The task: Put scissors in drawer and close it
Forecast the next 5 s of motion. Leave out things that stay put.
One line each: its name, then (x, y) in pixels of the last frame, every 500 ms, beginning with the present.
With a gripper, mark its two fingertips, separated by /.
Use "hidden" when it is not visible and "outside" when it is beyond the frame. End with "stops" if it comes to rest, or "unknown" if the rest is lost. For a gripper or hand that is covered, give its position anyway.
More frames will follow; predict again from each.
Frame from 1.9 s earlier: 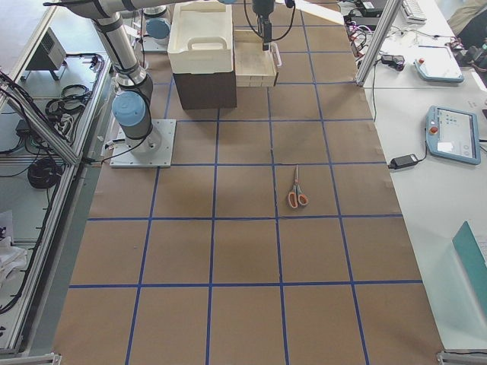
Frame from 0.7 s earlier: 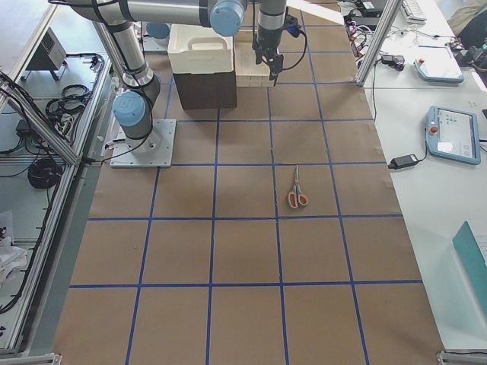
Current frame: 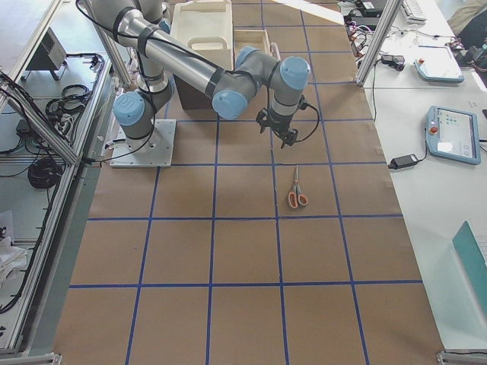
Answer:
orange-handled scissors: (297, 191) (297, 191) (297, 191) (297, 191) (297, 191) (300, 189) (304, 186) (302, 153) (298, 109) (286, 72) (274, 50)
robot's right gripper: (263, 132)/(282, 146) (279, 165)/(301, 171) (287, 180)/(310, 183) (287, 185)/(308, 186) (287, 187)/(305, 187) (293, 189)/(300, 189) (297, 187)/(304, 187) (305, 158)/(313, 158) (297, 108)/(304, 109) (284, 64)/(291, 64) (268, 46)/(274, 46)

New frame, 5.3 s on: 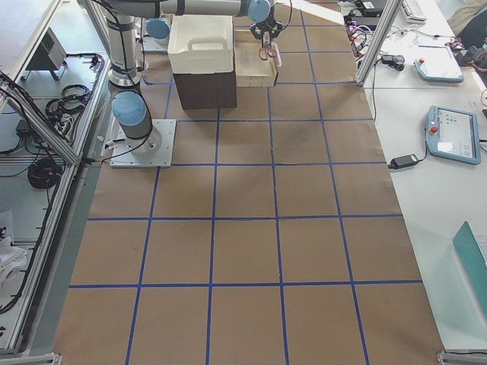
orange-handled scissors: (267, 48) (261, 51) (259, 54) (257, 57) (257, 59) (258, 61) stops
robot's left gripper: outside outside outside outside outside outside outside outside outside outside outside/(285, 1)
robot's right gripper: (263, 47)/(270, 46) (258, 50)/(265, 50) (253, 53)/(259, 53) (252, 56)/(258, 56) (253, 59)/(259, 59) (252, 59)/(259, 59) (250, 53)/(268, 53) (259, 44)/(278, 45) (263, 45)/(284, 49) (261, 44)/(280, 52) (257, 40)/(273, 50)

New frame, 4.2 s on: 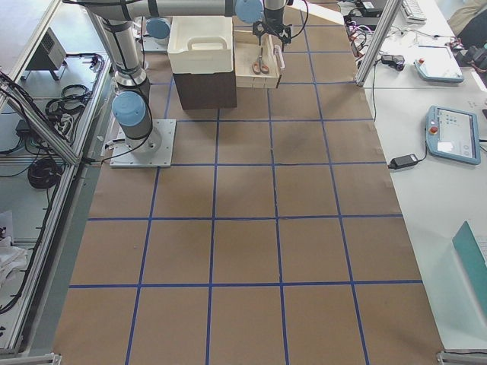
orange-handled scissors: (260, 63) (260, 63) (260, 63) (260, 63) (260, 63) (260, 63) (259, 63) (258, 62) (257, 62) (254, 62) (249, 60)
wooden drawer with white handle: (257, 60) (257, 60) (257, 60) (257, 60) (257, 60) (257, 60) (256, 60) (254, 59) (253, 59) (250, 58) (245, 57)
robot's left gripper: outside outside (282, 0)/(290, 10) (286, 23)/(296, 32) (285, 42)/(293, 52) (280, 52)/(287, 64) (276, 53)/(282, 65) (275, 50)/(281, 62) (275, 49)/(281, 61) (271, 48)/(277, 60) (265, 45)/(271, 58)
robot's right gripper: (262, 45)/(282, 51) (260, 42)/(278, 51) (256, 37)/(267, 49) (259, 35)/(262, 49) stops

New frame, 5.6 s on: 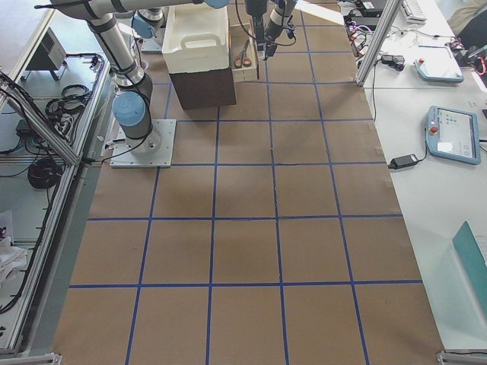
wooden drawer with white handle: (238, 54) (239, 55) (240, 57) (240, 58) (238, 58) (235, 58) (230, 58) (225, 58) (222, 58) stops
robot's left gripper: (257, 43)/(262, 57) (260, 41)/(265, 55) (265, 42)/(271, 55) (264, 42)/(269, 55) (260, 42)/(266, 56) (257, 40)/(262, 54) (253, 41)/(257, 55) (248, 40)/(251, 55) (244, 40)/(247, 56) (241, 39)/(244, 55) (248, 41)/(251, 56)

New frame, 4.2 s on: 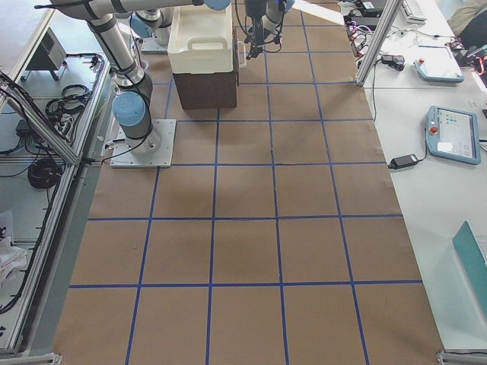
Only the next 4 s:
robot's left gripper: (243, 40)/(246, 56) (242, 39)/(244, 55) (258, 37)/(263, 50) (284, 11)/(292, 20) outside outside outside outside outside

